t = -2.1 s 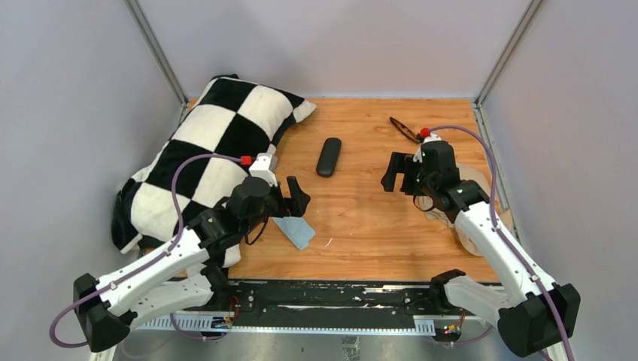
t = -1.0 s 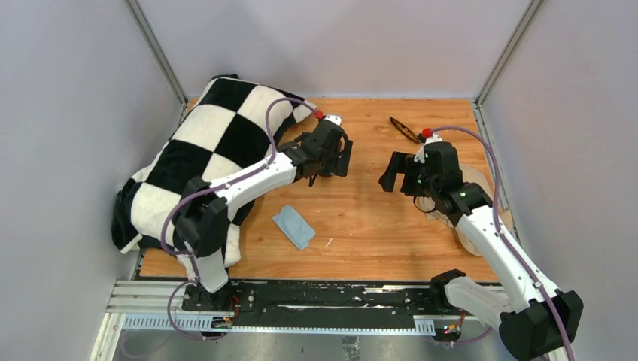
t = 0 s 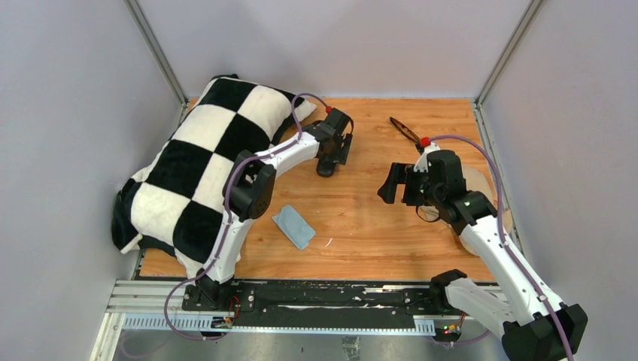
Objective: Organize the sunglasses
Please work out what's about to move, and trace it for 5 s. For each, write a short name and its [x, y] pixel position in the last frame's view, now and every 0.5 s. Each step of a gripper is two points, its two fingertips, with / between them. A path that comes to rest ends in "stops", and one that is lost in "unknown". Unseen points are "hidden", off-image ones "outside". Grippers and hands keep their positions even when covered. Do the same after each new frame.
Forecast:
black glasses case: [328, 157] [333, 164] [346, 196] [355, 213] [355, 213] [355, 212] [355, 212] [356, 211] [361, 201] [357, 191] [351, 182]
robot's left gripper: [319, 156]/[340, 161] [324, 162]/[340, 165] [341, 198]/[358, 203] [342, 210]/[368, 217] [324, 204]/[352, 208] [283, 207]/[311, 206] [279, 210]/[307, 208] [279, 207]/[307, 204] [275, 203]/[303, 200] [305, 194]/[326, 191] [328, 180]/[339, 175]
robot's right gripper: [379, 192]/[405, 192] [386, 197]/[413, 199] [393, 200]/[421, 204] [399, 197]/[427, 203] [392, 211]/[421, 215] [345, 223]/[372, 215] [344, 219]/[369, 211] [345, 220]/[366, 213] [352, 213]/[368, 210] [352, 195]/[361, 196] [350, 187]/[353, 188]

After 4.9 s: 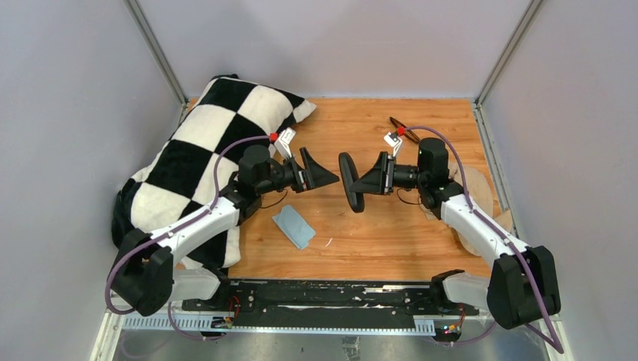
black glasses case: [351, 182] [349, 180] [348, 178] [347, 178] [346, 177] [345, 174] [342, 172] [339, 173] [341, 172] [346, 168] [343, 172]
robot's left gripper: [326, 182]/[338, 178] [338, 176]/[342, 170] [341, 175]/[342, 168] [343, 175]/[343, 168] [344, 174]/[345, 169] [342, 173]/[344, 165] [337, 171]/[341, 164] [332, 173]/[336, 166] [331, 178]/[335, 172] [333, 186]/[335, 185] [335, 183]/[335, 183]
robot's right gripper: [350, 188]/[354, 189] [350, 185]/[351, 187] [349, 182]/[349, 186] [347, 182]/[347, 186] [347, 181]/[347, 186] [347, 175]/[343, 184] [344, 173]/[340, 182] [343, 172]/[339, 182] [345, 171]/[340, 183] [350, 164]/[345, 178] [347, 173]/[343, 184]

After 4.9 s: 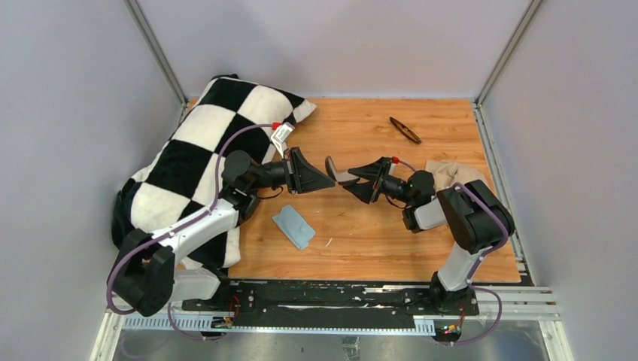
black glasses case: [342, 173] [350, 170] [357, 168] [348, 184] [342, 191] stops
robot's left gripper: [335, 182]/[335, 182] [335, 183]/[335, 183] [332, 181]/[332, 181] [314, 179]/[315, 179] [308, 187]/[308, 187] [307, 188]/[310, 188] [305, 194]/[312, 194] [295, 210]/[304, 210] [280, 214]/[292, 214] [280, 214]/[292, 214] [292, 211]/[292, 211]
robot's right gripper: [348, 171]/[343, 185] [346, 182]/[345, 184] [346, 192]/[346, 194] [348, 212]/[350, 213] [346, 214]/[349, 215] [343, 207]/[357, 210] [385, 189]/[403, 192] [390, 201]/[407, 205] [387, 204]/[403, 208] [350, 208]/[367, 210] [345, 204]/[362, 206]

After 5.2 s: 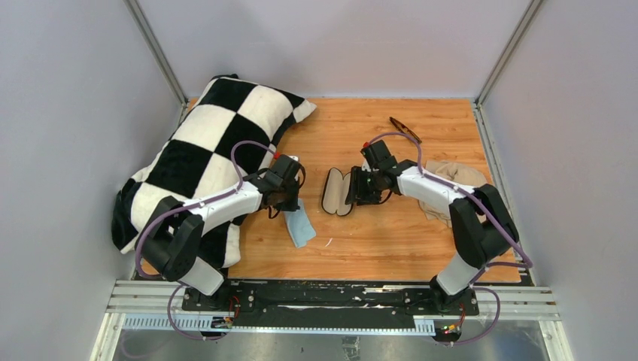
black glasses case: [339, 191] [349, 176] [354, 166] stops
light blue cleaning cloth: [299, 223] [303, 224] [314, 226] [333, 230] [344, 235] [344, 235] [344, 235] [344, 235] [341, 228] [344, 246] [348, 251]
robot's left gripper: [295, 207]/[295, 208] [303, 209]/[303, 209] [322, 215]/[322, 215] [354, 226]/[355, 226] [348, 211]/[361, 218] [310, 235]/[322, 236] [292, 236]/[303, 234] [285, 240]/[296, 237] [283, 240]/[294, 237] [278, 220]/[291, 218] [293, 236]/[309, 234]
robot's right gripper: [346, 202]/[356, 204] [358, 195]/[358, 195] [360, 171]/[373, 177] [387, 179]/[404, 187] [389, 209]/[406, 216] [370, 229]/[380, 230] [335, 227]/[345, 224] [327, 232]/[336, 229] [335, 223]/[335, 223] [344, 225]/[349, 223] [363, 230]/[377, 228]

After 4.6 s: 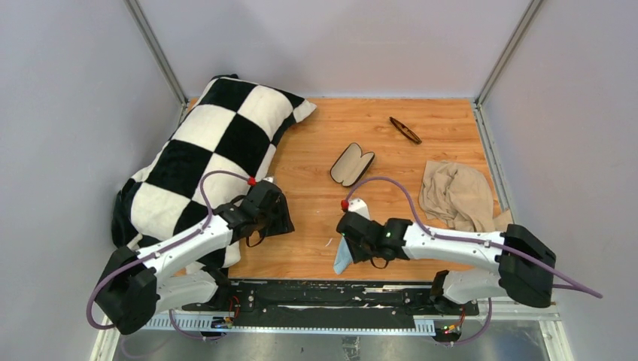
light blue cleaning cloth: [346, 254] [349, 250] [352, 248] [354, 248] [355, 240] [355, 236] [355, 236] [355, 236] [355, 236] [354, 236] [358, 230]
robot's left gripper: [279, 230]/[293, 227] [305, 238]/[322, 238] [317, 241]/[334, 241] [335, 245]/[348, 246] [345, 237]/[346, 237] [328, 212]/[342, 214] [320, 246]/[332, 246] [327, 249]/[335, 248] [331, 248]/[332, 248] [332, 247]/[332, 247] [338, 237]/[338, 237]
robot's right gripper: [353, 252]/[363, 248] [366, 233]/[379, 232] [357, 240]/[366, 240] [375, 251]/[380, 251] [380, 249]/[391, 249] [383, 234]/[394, 234] [378, 240]/[390, 241] [377, 243]/[389, 243] [372, 251]/[383, 253] [364, 247]/[365, 248] [372, 233]/[372, 233]

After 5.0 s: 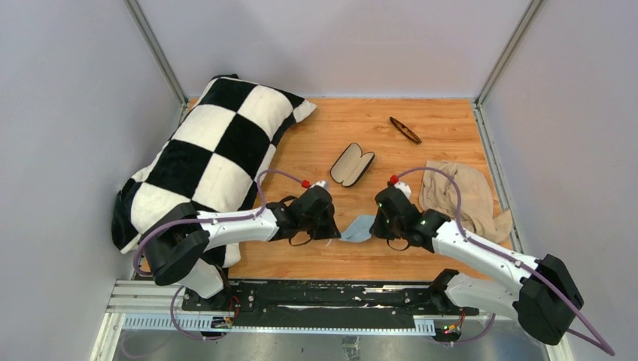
light blue cleaning cloth: [359, 229] [354, 197] [355, 203] [355, 222] [354, 240] [355, 243] stops
robot's left gripper: [339, 234]/[339, 234] [344, 190]/[344, 190] [334, 222]/[334, 222] [331, 225]/[331, 225] [328, 252]/[328, 252] [320, 259]/[326, 258] [325, 230]/[336, 231] [328, 227]/[337, 228] [331, 228]/[336, 228] [329, 223]/[334, 224] [333, 222]/[337, 223]
robot's right gripper: [372, 230]/[372, 230] [367, 199]/[367, 199] [369, 219]/[369, 219] [372, 230]/[372, 230] [375, 256]/[375, 256] [376, 263]/[385, 264] [383, 235]/[392, 235] [373, 225]/[380, 225] [371, 226]/[375, 226] stops

